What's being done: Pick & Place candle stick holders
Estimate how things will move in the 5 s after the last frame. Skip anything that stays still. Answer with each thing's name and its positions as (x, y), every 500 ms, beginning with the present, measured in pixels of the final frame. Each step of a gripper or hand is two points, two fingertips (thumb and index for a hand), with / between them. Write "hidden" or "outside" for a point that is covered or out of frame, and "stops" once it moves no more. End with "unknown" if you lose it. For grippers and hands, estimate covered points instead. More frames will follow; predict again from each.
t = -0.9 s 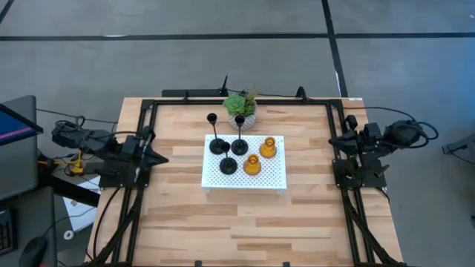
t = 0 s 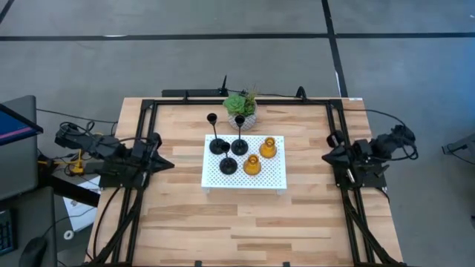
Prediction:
left gripper: (174, 165)/(174, 166) (174, 164)/(174, 165) (175, 161)/(175, 162) (174, 160)/(174, 162) (177, 168)/(177, 169) (180, 173)/(180, 174) (184, 178)/(184, 179) stops
right gripper: (322, 158)/(322, 156) (315, 159)/(315, 157) (310, 147)/(310, 145) (307, 151)/(307, 150) (304, 156)/(304, 155) stops

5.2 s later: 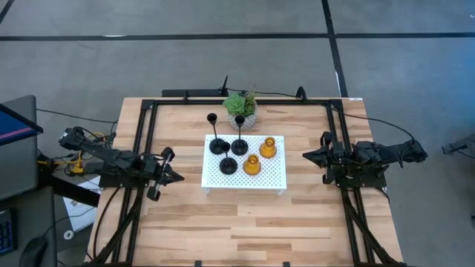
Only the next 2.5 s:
human hand: outside (16, 261)/(29, 242) (16, 257)/(33, 237) (18, 264)/(39, 241) (15, 263)/(31, 242) (14, 264)/(29, 242)

